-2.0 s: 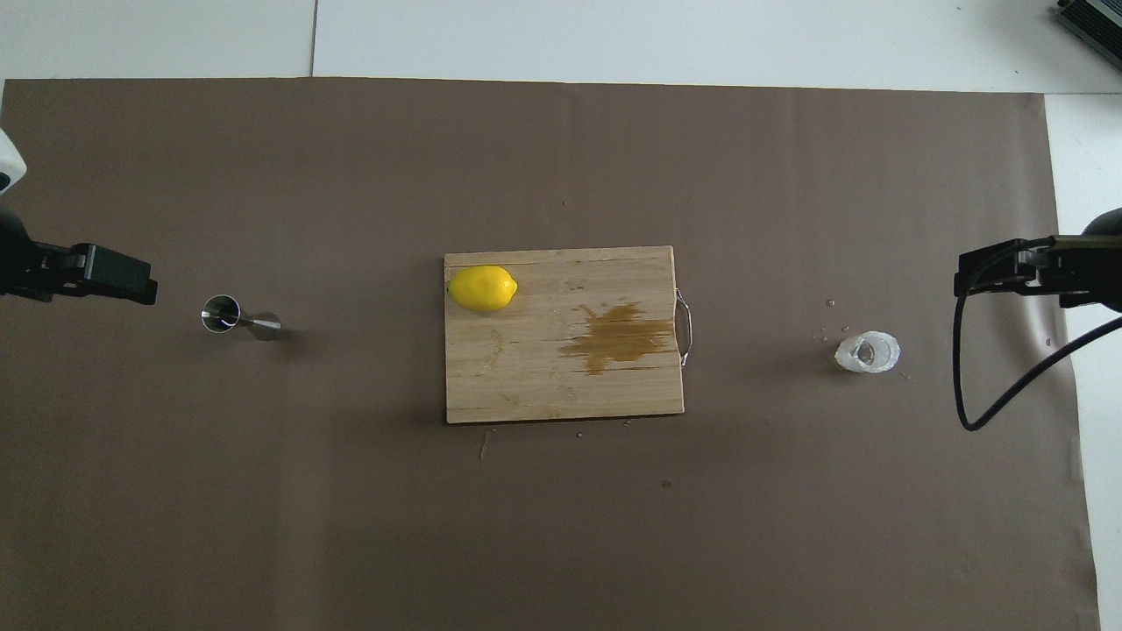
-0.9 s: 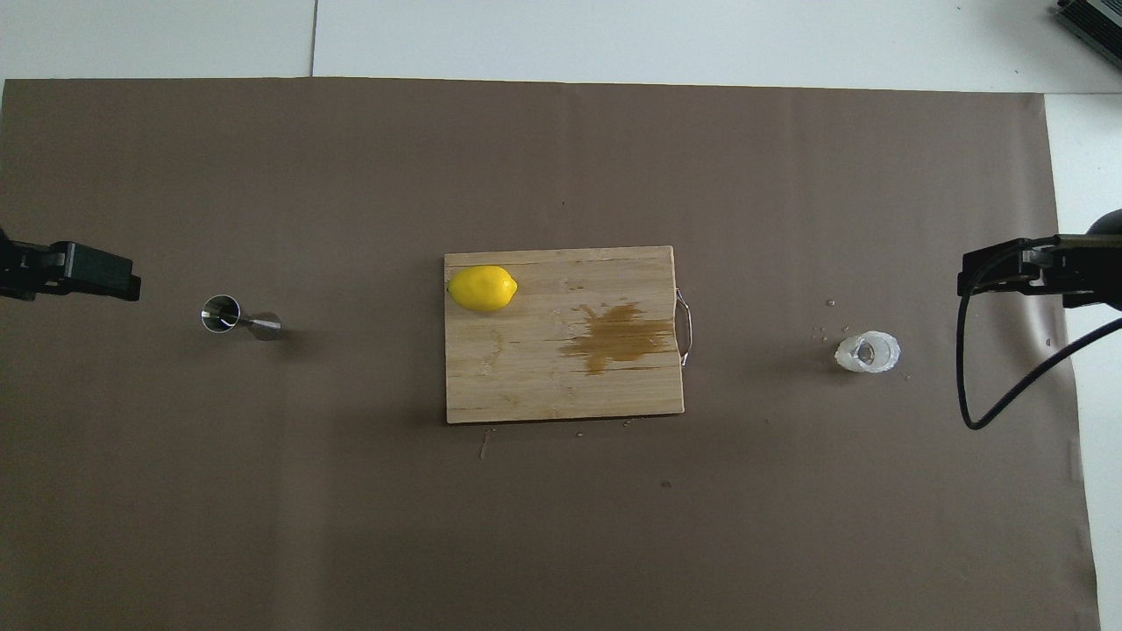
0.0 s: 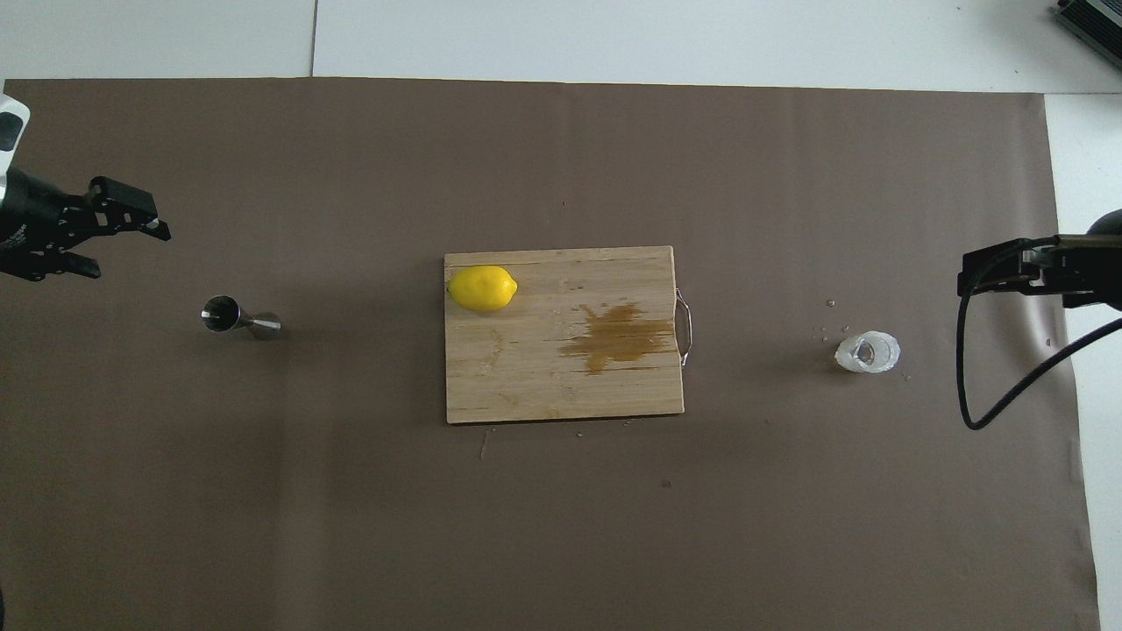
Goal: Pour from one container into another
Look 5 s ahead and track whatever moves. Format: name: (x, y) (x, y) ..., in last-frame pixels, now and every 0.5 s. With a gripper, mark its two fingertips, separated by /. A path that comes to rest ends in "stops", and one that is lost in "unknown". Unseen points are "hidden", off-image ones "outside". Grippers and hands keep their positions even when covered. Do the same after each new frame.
steel jigger: (240, 319) (240, 319) (240, 319) (240, 319) (240, 319) (240, 319) (240, 319) (242, 320) (247, 316) (287, 293) (394, 264)
robot's left gripper: (158, 232)/(92, 267) (160, 241)/(148, 314) (179, 289)/(195, 358) (188, 281)/(218, 342) (201, 288)/(232, 348) (207, 289)/(238, 348) (204, 289)/(236, 348) (212, 293)/(238, 341) (222, 300)/(239, 332) (254, 259)/(269, 295) (374, 237)/(388, 274)

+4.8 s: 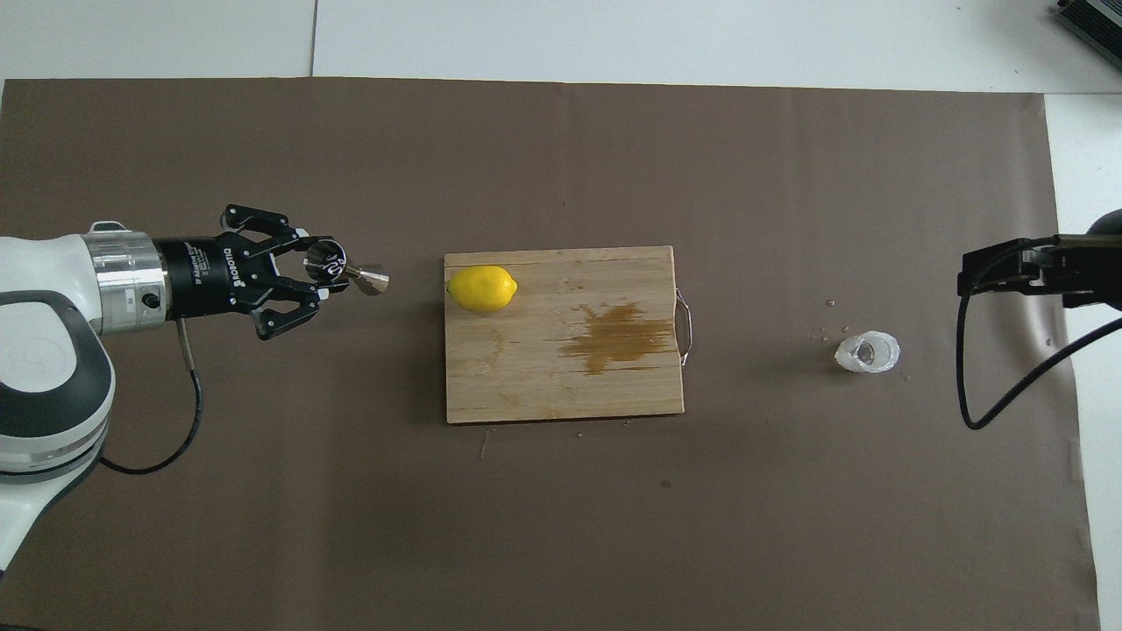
steel jigger: (344, 268) (476, 256) (549, 290) (622, 324) (633, 339) stops
robot's left gripper: (331, 242)/(344, 279) (462, 232)/(481, 266) (582, 270)/(605, 304) (616, 305)/(637, 336) (629, 321)/(648, 353) (625, 325)/(642, 357) (612, 308)/(646, 369) (571, 249)/(591, 325) (505, 225)/(487, 300) (378, 215)/(333, 272) (275, 236)/(205, 263)
robot's right gripper: (1064, 294)/(965, 284) (1064, 294)/(965, 284) (1064, 294)/(965, 284) (1064, 294)/(965, 284) (1064, 294)/(965, 284) (1064, 296)/(965, 286) (1065, 306)/(965, 297) (1052, 310)/(956, 321) (1032, 303)/(969, 359) (975, 289)/(959, 366) (914, 294)/(925, 361)

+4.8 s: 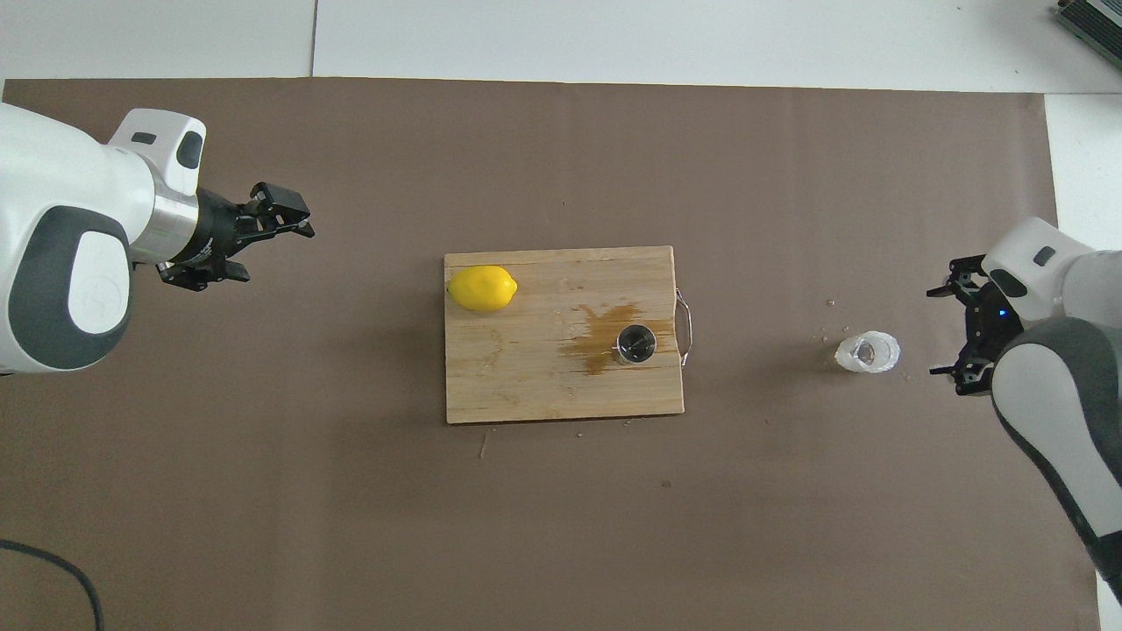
small clear glass: (868, 352) (868, 352) (868, 352) (866, 349) (857, 338) (818, 315) (765, 290) hidden hidden hidden (693, 306)
robot's left gripper: (300, 230)/(240, 270) (223, 247)/(143, 251) (155, 281)/(61, 279) (136, 303)/(37, 300) (141, 303)/(42, 300) (140, 303)/(41, 300) (137, 303)/(38, 300) (137, 303)/(38, 300) (139, 305)/(40, 302) (122, 310)/(24, 311) (116, 311)/(18, 313)
robot's right gripper: (932, 297)/(937, 368) (886, 308)/(902, 370) (859, 319)/(874, 378) (850, 326)/(861, 372) (847, 326)/(852, 358) (800, 308)/(803, 342) (765, 278)/(763, 314) (717, 272)/(712, 310) (695, 282)/(697, 320) (678, 285)/(688, 321) (675, 293)/(693, 327)

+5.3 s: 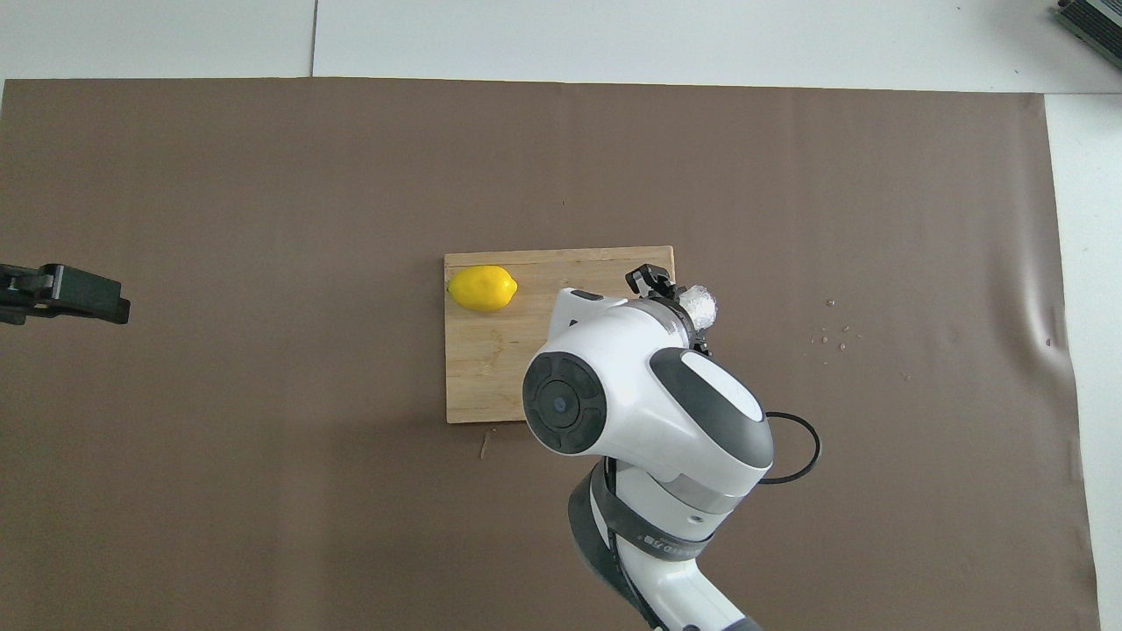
small clear glass: (694, 308) (706, 315) (693, 324) (683, 323) (676, 324) (674, 330) (676, 333) (678, 331) (683, 324) (691, 321) hidden
robot's left gripper: (115, 311)/(17, 313) (114, 311)/(15, 313) (107, 297)/(7, 299) (97, 295)/outside (95, 304)/outside (108, 309)/(5, 309) (106, 312)/(3, 312) stops
robot's right gripper: (679, 295)/(698, 328) (697, 301)/(712, 337) (685, 304)/(700, 341) (681, 299)/(696, 336) (671, 300)/(687, 336) (673, 305)/(689, 340) (675, 308)/(692, 343) (674, 308)/(689, 342) (677, 300)/(687, 336) (687, 304)/(688, 342) (733, 293)/(730, 331)

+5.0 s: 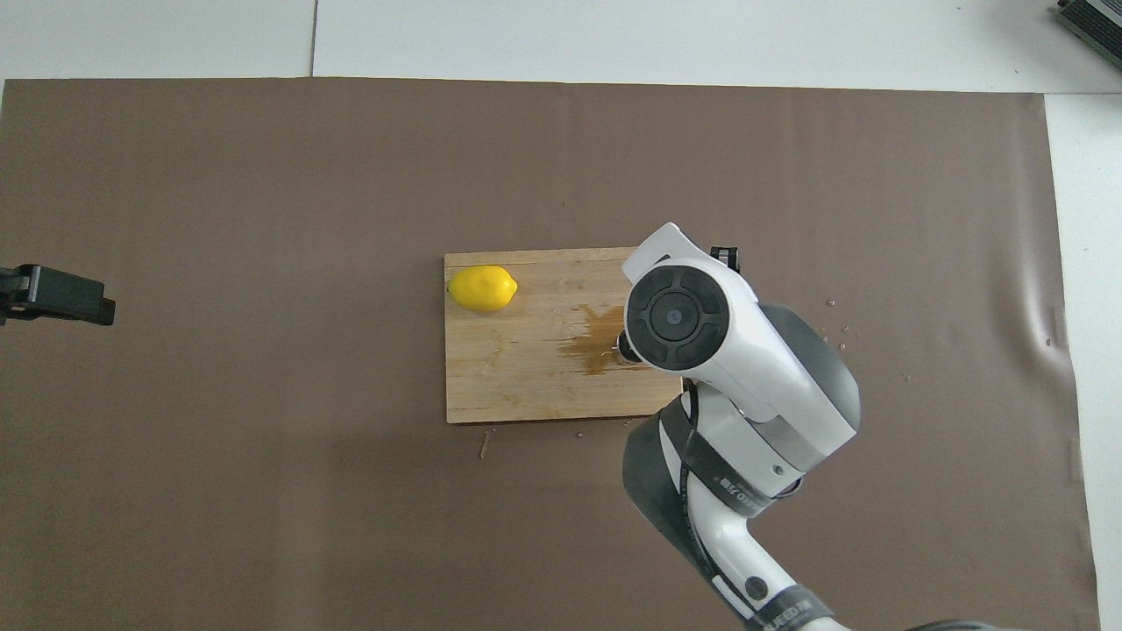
small clear glass: hidden (771, 301) (828, 306) (864, 320) (872, 333) stops
robot's left gripper: (100, 312)/outside (100, 312)/outside (100, 312)/outside (100, 312)/outside (100, 312)/outside (100, 312)/outside (101, 310)/outside (112, 303)/(12, 304) (110, 296)/(8, 297) (128, 286)/(30, 286) (133, 279)/(34, 277)
robot's right gripper: (728, 294)/(725, 332) (786, 287)/(786, 324) (833, 283)/(838, 318) (864, 304)/(871, 337) (864, 322)/(871, 356) (875, 311)/(887, 372) (900, 312)/(903, 379) (969, 272)/(947, 345) (1045, 274)/(977, 323) (1033, 260)/(934, 278) (1038, 256)/(936, 263)

